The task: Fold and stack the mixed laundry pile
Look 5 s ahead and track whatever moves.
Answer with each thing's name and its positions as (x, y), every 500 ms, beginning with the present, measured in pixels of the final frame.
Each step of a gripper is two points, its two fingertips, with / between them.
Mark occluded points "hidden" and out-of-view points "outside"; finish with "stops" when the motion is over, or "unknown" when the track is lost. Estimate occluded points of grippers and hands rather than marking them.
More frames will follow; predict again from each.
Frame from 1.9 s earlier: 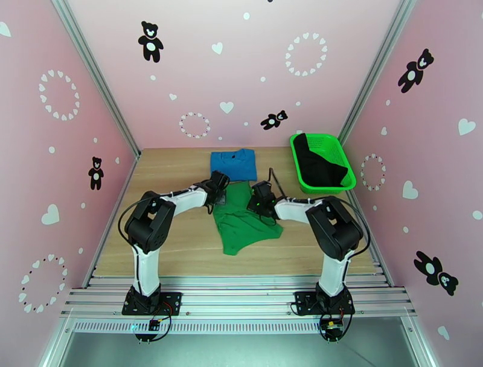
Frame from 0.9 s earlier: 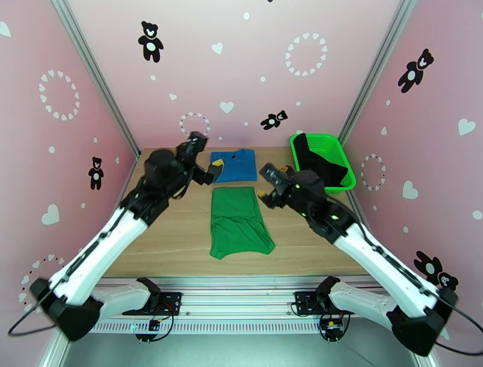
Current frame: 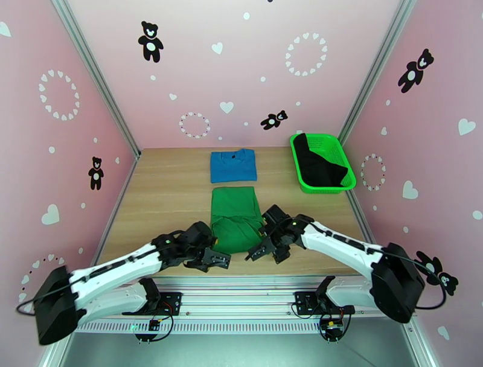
green shirt: (239, 223) (237, 220) (235, 217) (234, 214) (235, 206) (235, 200) stops
left gripper: (217, 239)/(217, 252) (218, 235)/(218, 245) (219, 231)/(220, 238) (220, 227)/(221, 230) (218, 203)/(218, 206) (217, 184)/(217, 186) (217, 167)/(213, 166) (220, 177)/(215, 171) (225, 206)/(224, 197) stops
right gripper: (260, 235)/(264, 220) (259, 228)/(262, 217) (258, 221)/(260, 214) (257, 214)/(257, 211) (253, 197)/(253, 194) (251, 184)/(251, 182) (263, 169)/(264, 164) (263, 176)/(264, 168) (250, 199)/(251, 191) (248, 199)/(248, 192) (249, 199)/(250, 195)

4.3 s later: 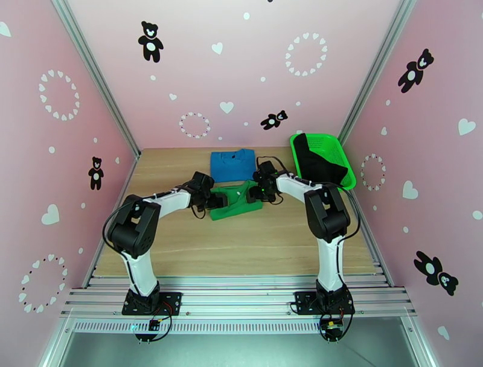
green shirt: (235, 200) (236, 201) (236, 196) (235, 184) (234, 171) (233, 164) stops
black shirt: (317, 165) (317, 165) (317, 165) (317, 165) (317, 165) (317, 165) (317, 165) (315, 165) (319, 144) (323, 123) (276, 154)
left gripper: (227, 204)/(226, 195) (226, 203)/(225, 198) (225, 197)/(225, 194) (225, 183)/(225, 179) (225, 170)/(224, 165) (223, 154)/(222, 147) (204, 116)/(201, 106) (204, 155)/(202, 148) (200, 162)/(198, 155) (197, 169)/(195, 161) (193, 177)/(190, 168)
right gripper: (247, 199)/(248, 191) (249, 199)/(249, 194) (249, 194)/(249, 191) (248, 183)/(248, 179) (246, 171)/(247, 167) (250, 159)/(251, 152) (309, 132)/(311, 122) (298, 165)/(300, 157) (310, 139)/(312, 133) (323, 113)/(325, 108) (278, 142)/(279, 138)

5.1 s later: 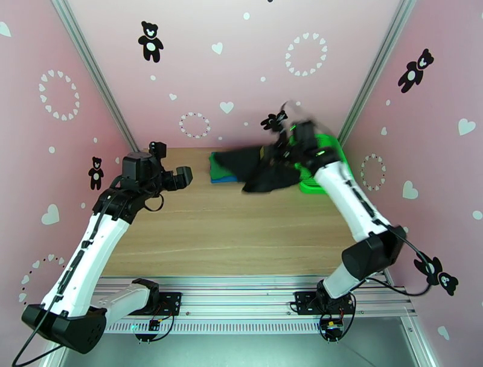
black shirt: (260, 168) (253, 221) (253, 221) (253, 221) (252, 220) (247, 211) (244, 207) (243, 208) (238, 208) (233, 208) (233, 210)
left gripper: (192, 178)/(189, 170) (191, 187)/(189, 178) (212, 211)/(211, 204) (220, 206)/(217, 199) (225, 200)/(222, 194) (224, 191)/(221, 187) (224, 185)/(222, 182) (221, 181)/(220, 177) (214, 175)/(212, 171) stops
right gripper: (261, 155)/(262, 151) (248, 207)/(247, 202) (248, 224)/(243, 214) (249, 231)/(243, 220) (246, 236)/(241, 225) (230, 234)/(225, 223) (213, 229)/(212, 220) (220, 219)/(222, 214) (247, 220)/(247, 216) (241, 237)/(243, 228) (223, 247)/(233, 229)

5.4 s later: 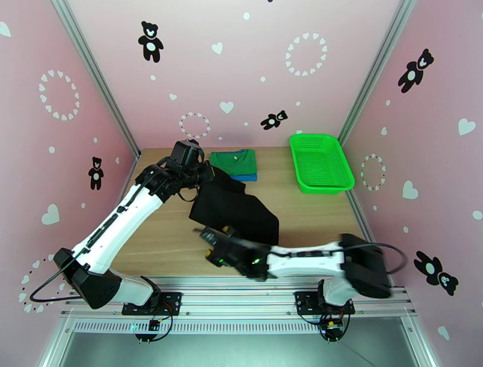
black shirt: (233, 211) (232, 209) (231, 207) (231, 206) (231, 209) (229, 217) (229, 217) (229, 217) (231, 219) (234, 220) (235, 220)
left gripper: (214, 174)/(212, 171) (212, 173)/(211, 169) (211, 172)/(210, 168) (207, 173)/(206, 169) (199, 188)/(196, 185) (195, 218)/(188, 215) (205, 235)/(195, 230) (206, 249)/(191, 244) (219, 254)/(201, 249) (237, 258)/(216, 253) (240, 257)/(221, 249)
right gripper: (208, 255)/(226, 229) (206, 242)/(223, 221) (205, 228)/(220, 213) (218, 220)/(232, 204) (239, 224)/(249, 205) (244, 228)/(248, 217) (265, 223)/(260, 213) (268, 222)/(264, 211) (272, 221)/(268, 211) (275, 221)/(272, 210) (277, 223)/(274, 213)

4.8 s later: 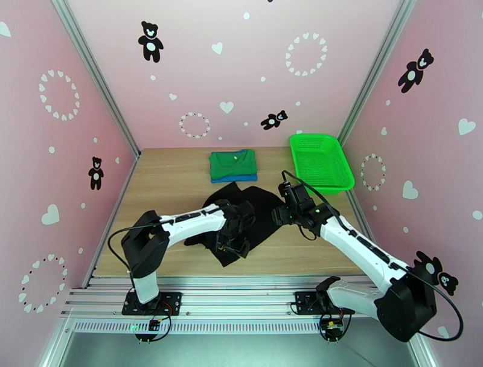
black shirt: (235, 220) (235, 220) (235, 220) (235, 220) (236, 219) (235, 215) (231, 213) (234, 215) (243, 220) (252, 225) (235, 230)
left gripper: (241, 256)/(220, 248) (239, 258)/(223, 251) (238, 260)/(226, 254) (239, 264)/(228, 258) (238, 262)/(226, 257) (229, 249)/(219, 244) (217, 237)/(211, 233) (212, 229)/(210, 227) (207, 217)/(206, 214) (202, 205)/(202, 202) (192, 205)/(192, 202)
right gripper: (276, 223)/(273, 212) (277, 224)/(274, 213) (278, 225)/(275, 214) (278, 225)/(275, 214) (278, 227)/(274, 216) (273, 233)/(273, 221) (263, 237)/(268, 225) (265, 229)/(268, 221) (277, 215)/(280, 209) (290, 200)/(293, 196) (288, 196)/(291, 193)

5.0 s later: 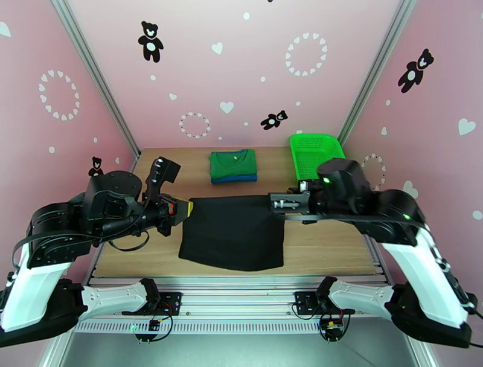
black shirt: (235, 230) (241, 215) (249, 263) (262, 268) (274, 274) (283, 277) (275, 272) (268, 267) (251, 247) (243, 254) (234, 238)
left gripper: (192, 205)/(192, 202) (189, 203)/(189, 200) (164, 221)/(164, 217) (198, 231)/(196, 222) (232, 242)/(229, 226) (257, 249)/(254, 229) (250, 244)/(247, 231) (242, 240)/(240, 233) (218, 226)/(216, 221) (196, 223)/(195, 217) (193, 205)/(192, 201)
right gripper: (288, 196)/(291, 193) (289, 204)/(292, 200) (304, 226)/(307, 222) (295, 224)/(298, 220) (286, 222)/(288, 218) (279, 221)/(281, 217) (281, 221)/(282, 217) (282, 221)/(284, 217) (283, 216)/(285, 212) (278, 217)/(280, 214) (266, 201)/(268, 197)

